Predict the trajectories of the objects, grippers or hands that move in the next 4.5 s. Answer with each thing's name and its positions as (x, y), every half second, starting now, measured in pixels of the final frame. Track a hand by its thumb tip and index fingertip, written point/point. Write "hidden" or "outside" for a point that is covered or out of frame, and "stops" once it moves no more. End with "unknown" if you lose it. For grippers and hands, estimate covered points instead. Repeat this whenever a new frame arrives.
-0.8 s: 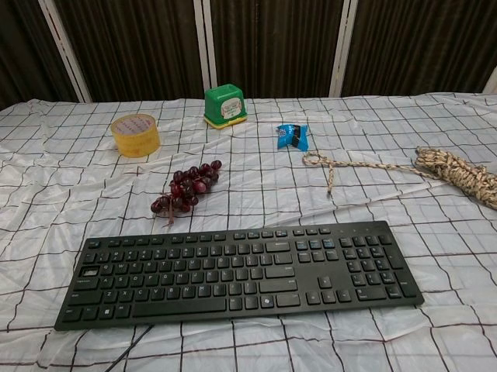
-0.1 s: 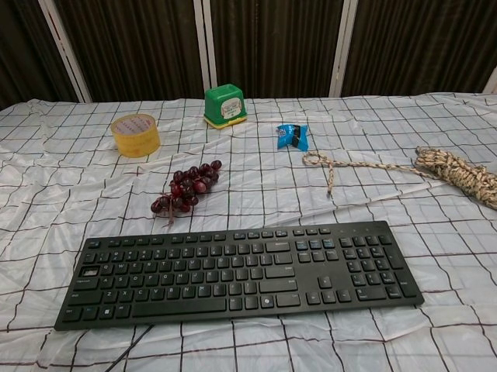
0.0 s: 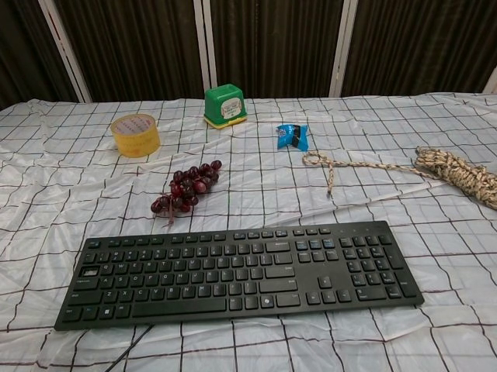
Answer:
right robot hand: outside outside (495, 271)/(465, 218) (473, 275)/(430, 223) (442, 280)/(393, 229) (424, 280)/(380, 232) (413, 284)/(374, 236) (410, 279)/(372, 230) (411, 229)/(374, 173) outside

